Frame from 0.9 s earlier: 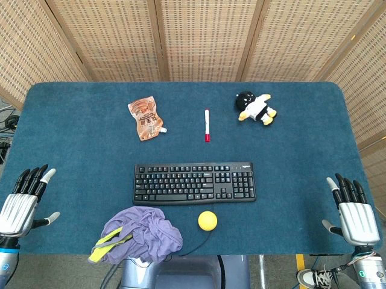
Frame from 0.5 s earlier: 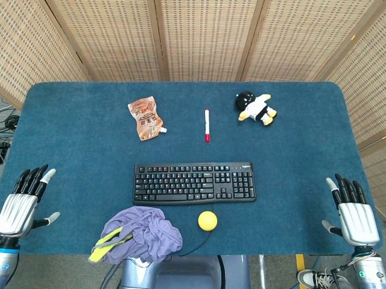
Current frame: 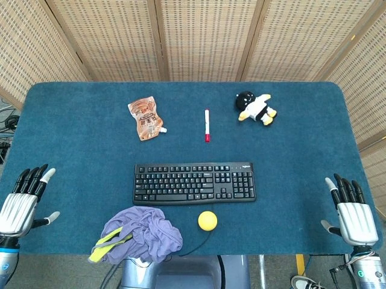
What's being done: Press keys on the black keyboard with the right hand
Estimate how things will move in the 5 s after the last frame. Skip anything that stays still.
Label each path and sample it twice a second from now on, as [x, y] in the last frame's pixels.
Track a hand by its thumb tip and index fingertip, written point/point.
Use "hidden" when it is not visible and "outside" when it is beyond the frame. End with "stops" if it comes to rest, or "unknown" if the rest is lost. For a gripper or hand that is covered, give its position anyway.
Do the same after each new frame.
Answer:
right robot hand: [322, 222]/[326, 179] [318, 222]/[322, 179] [302, 195]/[300, 158] [282, 177]/[274, 144] [254, 178]/[243, 147] [237, 186]/[225, 159] [231, 189]/[218, 165] [232, 188]/[220, 165] [229, 188]/[218, 167] stops

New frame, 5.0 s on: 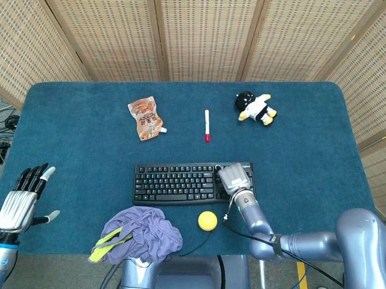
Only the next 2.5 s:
right robot hand: [227, 188]/[217, 168] [226, 189]/[217, 170] [227, 188]/[216, 168] [230, 182]/[219, 158] [255, 183]/[247, 150] [297, 201]/[297, 161]

